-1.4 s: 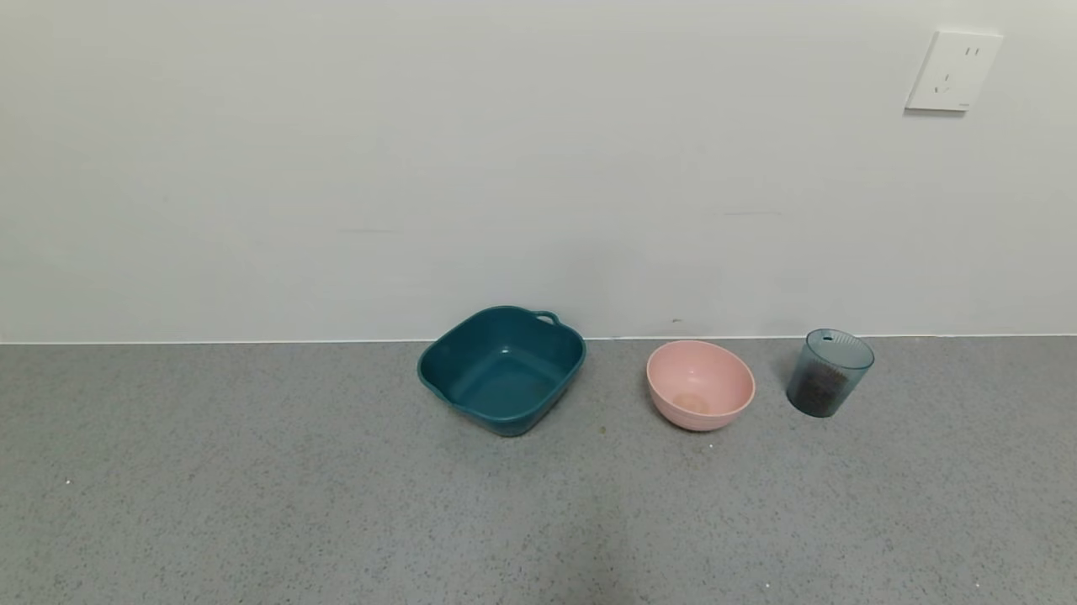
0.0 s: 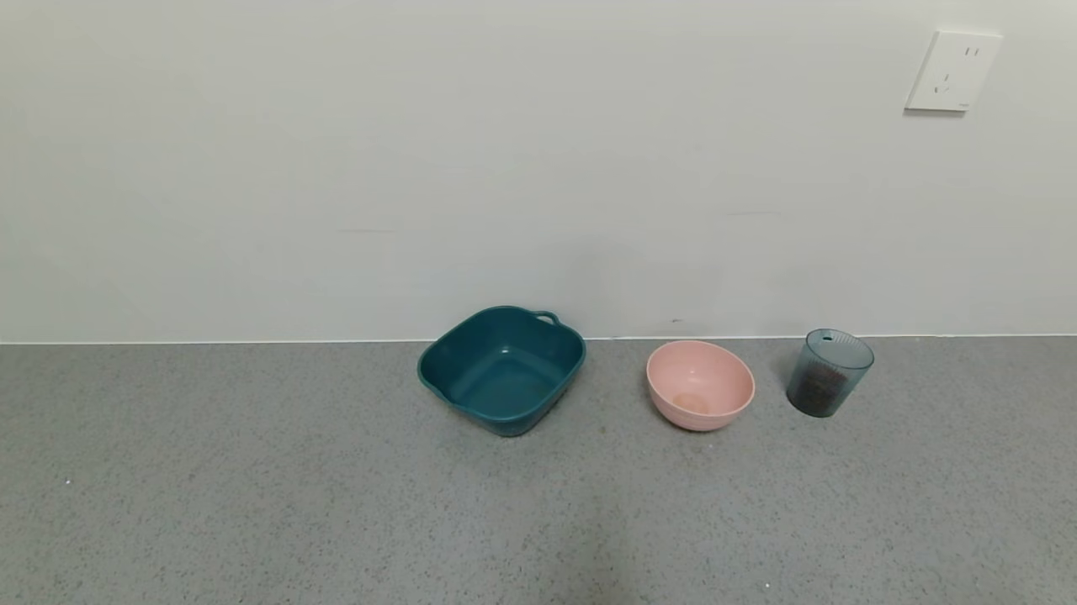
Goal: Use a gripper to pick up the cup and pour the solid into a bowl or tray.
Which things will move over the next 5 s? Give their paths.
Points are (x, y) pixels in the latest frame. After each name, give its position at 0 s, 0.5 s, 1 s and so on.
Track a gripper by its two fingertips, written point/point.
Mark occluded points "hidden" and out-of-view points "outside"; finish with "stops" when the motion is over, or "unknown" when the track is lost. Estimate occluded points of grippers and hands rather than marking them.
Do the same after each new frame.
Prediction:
robot's right gripper: outside outside (956, 469)/(1057, 467) (883, 476)/(969, 474) (834, 452)/(909, 451) (817, 453)/(888, 455) (805, 421)/(872, 425) (797, 392)/(861, 395) (791, 384)/(854, 387) (789, 376)/(852, 379) (788, 373)/(850, 377)

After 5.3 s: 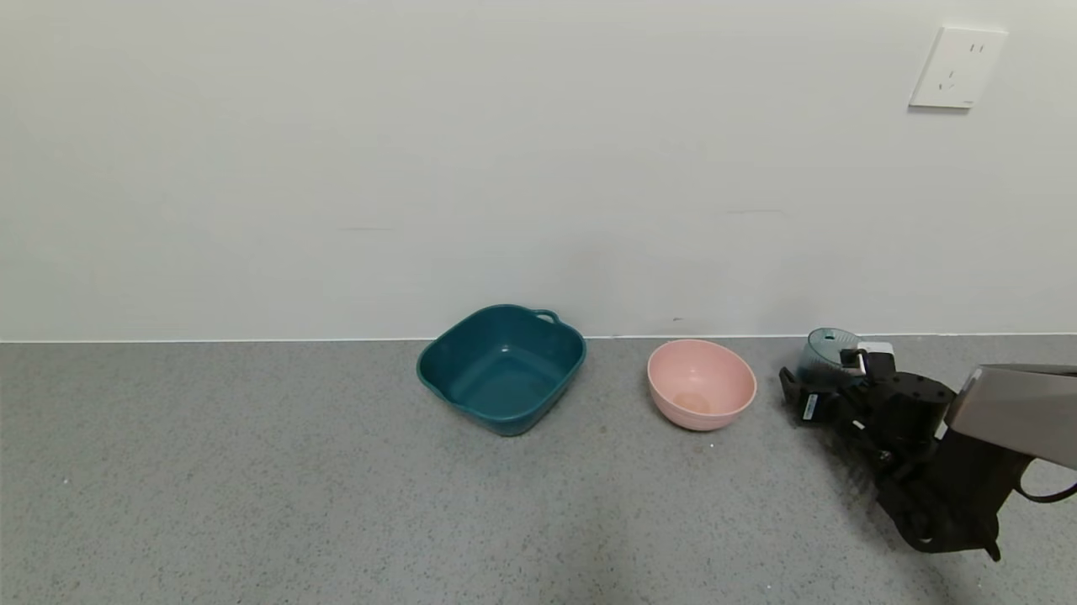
translucent blue cup: (830, 371) (827, 370) (831, 358) (838, 344) (820, 334) (802, 323) (799, 322) (794, 327) (787, 334) (783, 334) (775, 332)
brown beans: (819, 390) (818, 389) (823, 376) (829, 361) (815, 350) (800, 340) hidden hidden hidden hidden (779, 344)
robot's right gripper: (787, 371)/(849, 374) (794, 372)/(843, 374) (797, 369)/(846, 371) (803, 349)/(855, 347) (794, 340)/(848, 331) (772, 339)/(825, 318) (779, 338)/(828, 307) (777, 349)/(820, 312) (775, 356)/(812, 315) (779, 355)/(807, 311) (775, 349)/(795, 303)

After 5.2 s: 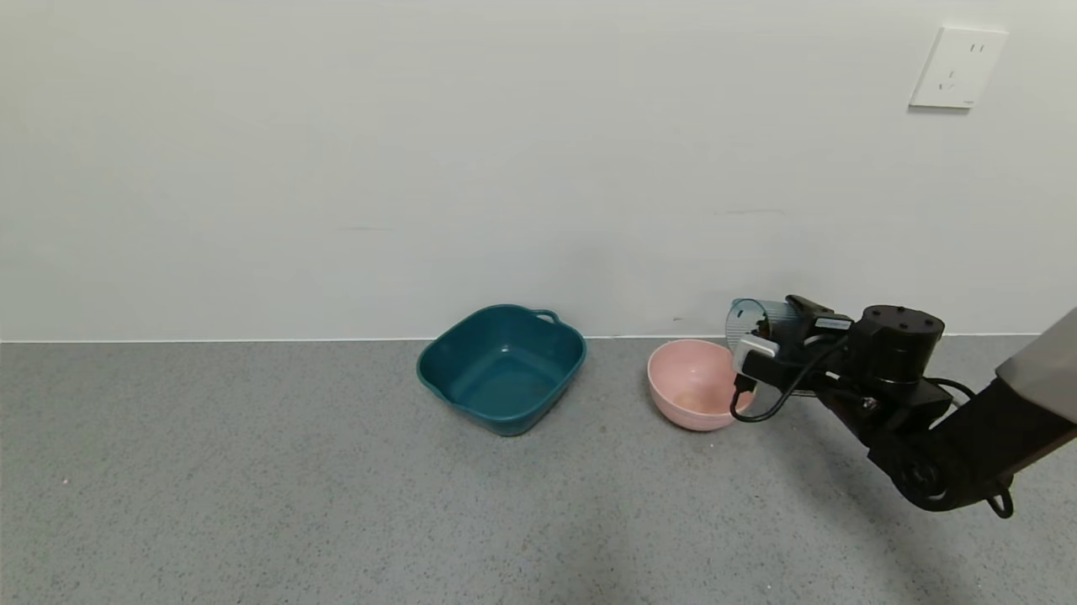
brown beans: (774, 343) (760, 344) (754, 344) (748, 350) (717, 376) (704, 392) (700, 397) stops
robot's right gripper: (773, 347)/(791, 301) (769, 348)/(780, 301) (767, 345)/(773, 298) (769, 346)/(770, 300) (766, 346)/(766, 300) (766, 347)/(766, 302) (766, 351)/(765, 305) (763, 351)/(760, 306) (765, 352)/(760, 307) (766, 353)/(763, 307) (764, 358)/(772, 311)

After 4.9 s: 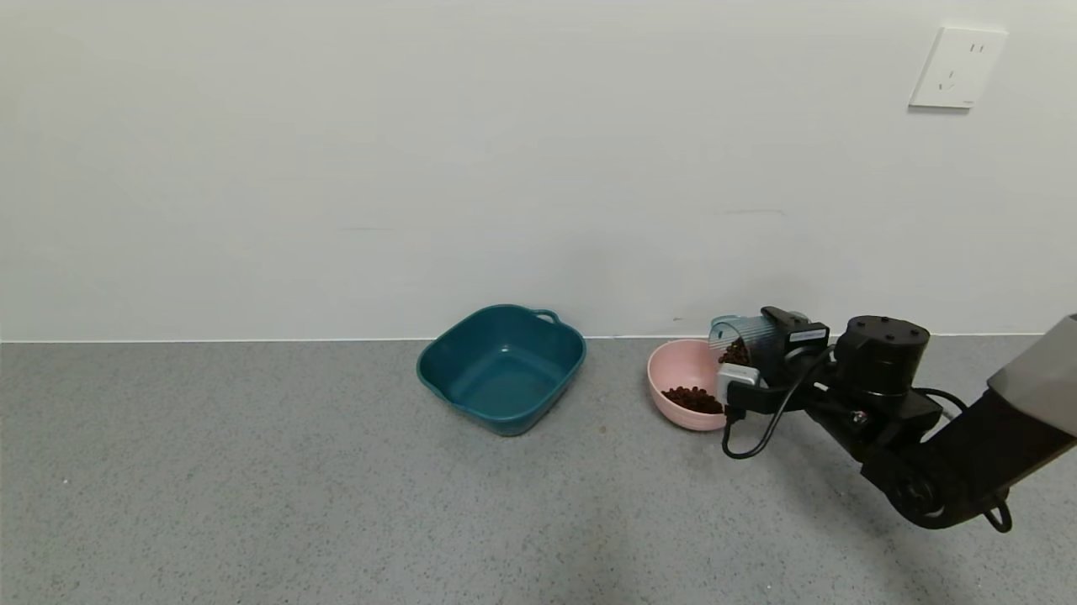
translucent blue cup: (757, 341) (767, 337) (783, 329) (802, 335) (822, 341) (832, 341) (836, 339) (838, 342) (835, 346) (829, 351) (826, 357)
robot's right gripper: (763, 359)/(768, 312) (764, 357)/(781, 310) (778, 351)/(808, 306) (792, 362)/(833, 326) (804, 363)/(856, 343) (804, 350)/(860, 347) (805, 346)/(859, 347) (808, 350)/(861, 352) (808, 353)/(860, 357) (800, 357)/(851, 361) (796, 358)/(848, 363)

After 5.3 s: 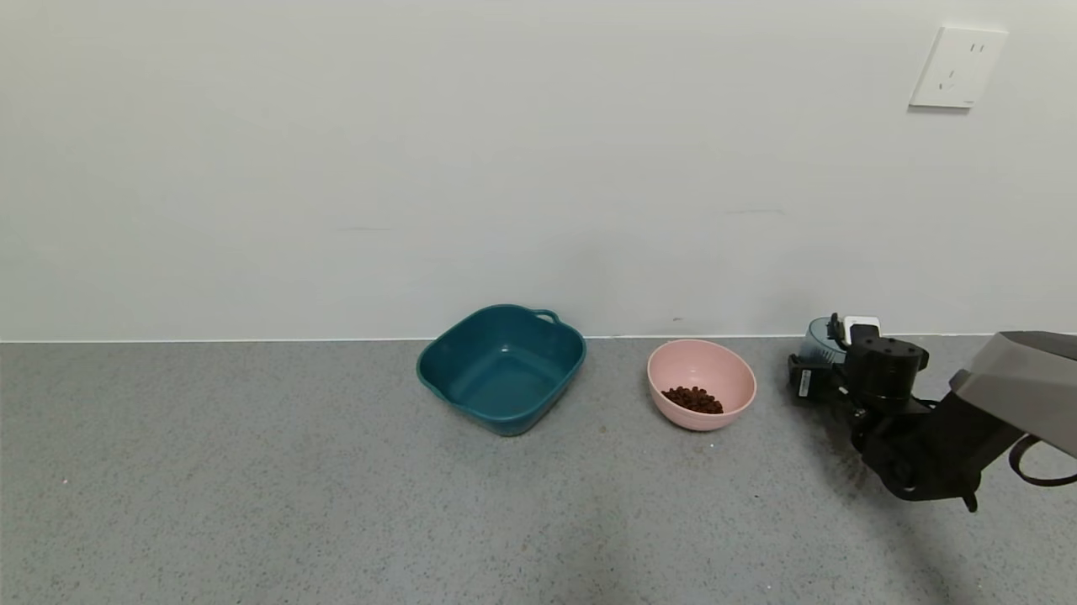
robot's right gripper: (796, 357)/(853, 362) (799, 357)/(862, 362) (804, 374)/(870, 377) (839, 380)/(912, 381) (902, 393)/(983, 392) (1005, 442)/outside outside outside outside outside outside/(1033, 502)

